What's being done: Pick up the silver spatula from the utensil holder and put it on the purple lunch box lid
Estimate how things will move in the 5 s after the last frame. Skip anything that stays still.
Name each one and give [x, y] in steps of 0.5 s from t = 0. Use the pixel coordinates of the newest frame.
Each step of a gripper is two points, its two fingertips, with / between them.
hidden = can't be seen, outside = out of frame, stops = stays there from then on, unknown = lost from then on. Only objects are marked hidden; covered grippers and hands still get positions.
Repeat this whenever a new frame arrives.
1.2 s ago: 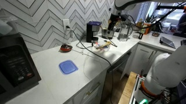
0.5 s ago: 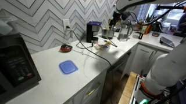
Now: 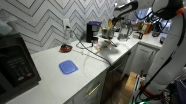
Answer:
silver spatula: [110, 30] [110, 30] [110, 30] [110, 30] [110, 30] [110, 30] [110, 30] [110, 29] [111, 27] [112, 23] [110, 17]
gripper: [116, 19]/[113, 23] [115, 18]/[112, 23] [112, 24]/[110, 28] [114, 25]/[111, 29] [115, 24]/[113, 28] [113, 25]/[111, 29] [113, 28]/[111, 30] [113, 29]/[113, 29] [113, 27]/[113, 27] [116, 21]/[116, 22] [115, 14]/[115, 14]

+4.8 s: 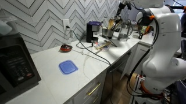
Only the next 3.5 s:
silver spatula: [112, 20] [107, 13] [102, 14] [97, 16] [94, 18] [94, 22] [93, 22] [92, 22]
gripper: [116, 17]/[116, 17] [112, 13]/[112, 13] [110, 15]/[111, 15] [105, 12]/[105, 12] [99, 18]/[99, 18] [99, 22]/[99, 22] [97, 20]/[97, 21] [96, 21]/[96, 22]

